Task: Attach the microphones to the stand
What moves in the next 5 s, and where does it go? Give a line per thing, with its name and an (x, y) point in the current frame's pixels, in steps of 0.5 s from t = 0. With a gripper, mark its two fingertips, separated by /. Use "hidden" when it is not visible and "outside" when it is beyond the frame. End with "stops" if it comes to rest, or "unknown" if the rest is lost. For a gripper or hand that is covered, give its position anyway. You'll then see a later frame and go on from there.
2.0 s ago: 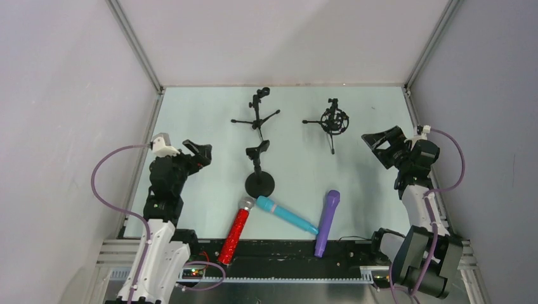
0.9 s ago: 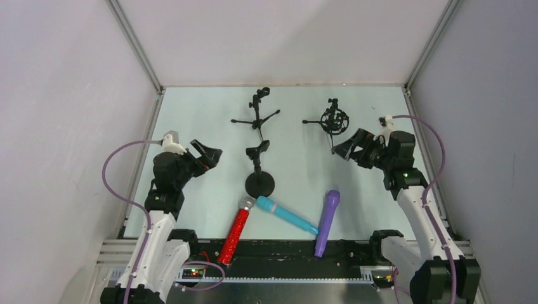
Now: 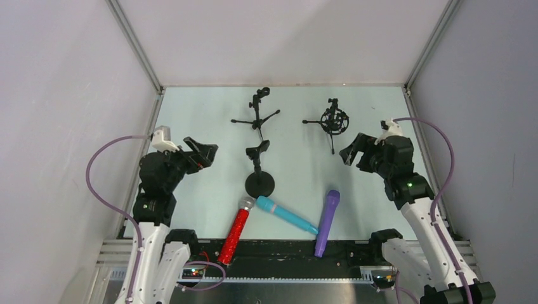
robot's left gripper: (198, 152)/(216, 145) (192, 150)/(214, 146) (189, 156)/(211, 150) stops
robot's right gripper: (341, 152)/(361, 157) (334, 153)/(354, 157) (316, 166)/(336, 164) (313, 169)/(334, 166) (314, 166)/(334, 164) (313, 167)/(333, 164) (311, 180)/(331, 175) (299, 213)/(319, 199) (288, 219)/(306, 202) (274, 223)/(290, 204) (276, 221)/(289, 206)

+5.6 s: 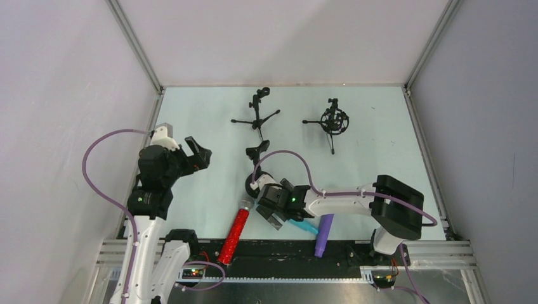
purple microphone: (327, 222) (327, 222) (327, 222) (325, 215) (322, 204) (318, 193) (314, 188) stops
robot's right gripper: (276, 219)/(293, 200) (286, 193)/(309, 181) (321, 187)/(345, 189) (323, 204)/(343, 207) (322, 198)/(335, 198) (313, 174)/(325, 170) (300, 173)/(316, 163) (296, 163)/(317, 155) (302, 166)/(323, 161) (306, 186)/(327, 182) (304, 192)/(323, 187)

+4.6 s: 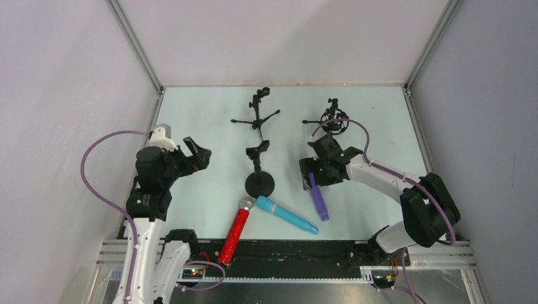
purple microphone: (314, 188) (313, 187) (313, 185) (322, 182) (337, 178) (336, 179) (328, 181) (321, 183) (318, 182) (312, 183) (308, 184)
robot's right gripper: (305, 188)/(325, 184) (306, 188)/(321, 183) (306, 182)/(316, 177) (297, 175)/(319, 166) (305, 171)/(327, 165) (318, 179)/(342, 174) (328, 172)/(351, 173) (314, 185)/(333, 182) (307, 184)/(321, 180) (301, 178)/(315, 173) (300, 178)/(308, 175)

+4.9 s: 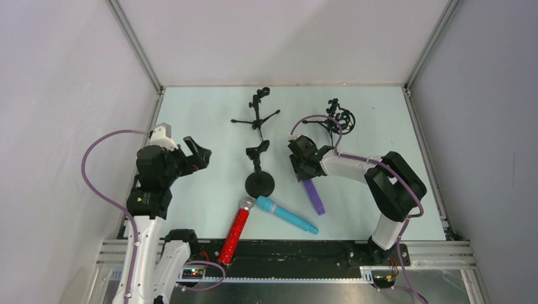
purple microphone: (308, 184) (309, 178) (313, 162) (323, 142) (330, 139) (329, 138) (330, 139) (328, 142) (325, 145) stops
robot's left gripper: (188, 157)/(209, 151) (187, 157)/(209, 151) (187, 157)/(209, 151) (188, 157)/(209, 151) (190, 157)/(211, 150) (193, 151)/(213, 145) (205, 137)/(227, 134) (229, 136)/(250, 141) (244, 128)/(267, 137) (255, 135)/(273, 146) (260, 144)/(264, 147)
robot's right gripper: (301, 177)/(308, 175) (300, 175)/(308, 172) (301, 148)/(310, 145) (319, 130)/(328, 127) (322, 128)/(332, 125) (322, 127)/(331, 124) (325, 127)/(334, 125) (320, 130)/(329, 128) (319, 133)/(327, 131) stops

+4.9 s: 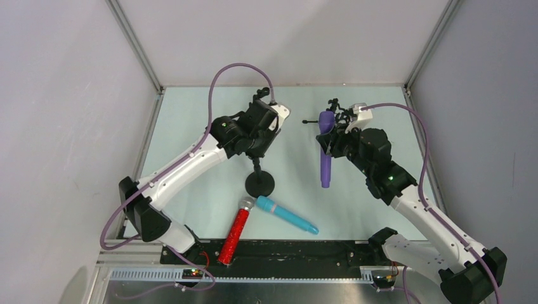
purple microphone: (326, 148) (329, 147) (337, 146) (343, 145) (344, 145) (343, 145) stops
black round-base microphone stand: (259, 172) (263, 165) (281, 172) (295, 178) stops
robot's left gripper: (259, 144)/(265, 148) (271, 144)/(272, 146) (288, 154)/(289, 156) (306, 161)/(307, 163) (308, 146)/(316, 169) (313, 127)/(325, 153) (296, 111)/(315, 132) (265, 124)/(286, 139) (263, 131)/(283, 147) (276, 136)/(290, 157) (290, 142)/(297, 168)
robot's right gripper: (319, 136)/(327, 134) (321, 135)/(329, 134) (334, 133)/(342, 132) (338, 132)/(347, 132) (338, 132)/(347, 132) (337, 133)/(346, 132) stops

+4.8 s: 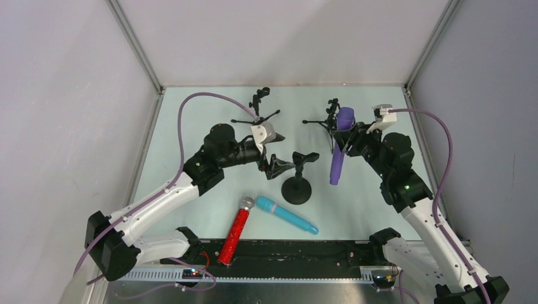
purple microphone: (340, 144) (338, 141) (332, 134) (336, 134) (338, 135) (337, 135) (336, 135) (333, 136) (328, 139) (323, 142) (320, 144)
robot's left gripper: (285, 139)/(295, 164) (296, 144)/(301, 169) (298, 141)/(304, 167) (296, 139)/(303, 166) (298, 142)/(303, 168) (299, 144)/(304, 169) (300, 147)/(305, 170) (303, 161)/(303, 163) stops
robot's right gripper: (334, 131)/(343, 131) (332, 128)/(340, 127) (325, 124)/(332, 120) (327, 129)/(335, 123) (330, 132)/(338, 125) (330, 131)/(338, 125) (328, 131)/(336, 124) (326, 132)/(334, 125) (321, 135)/(328, 128) (315, 139)/(322, 131) (312, 140)/(319, 133)

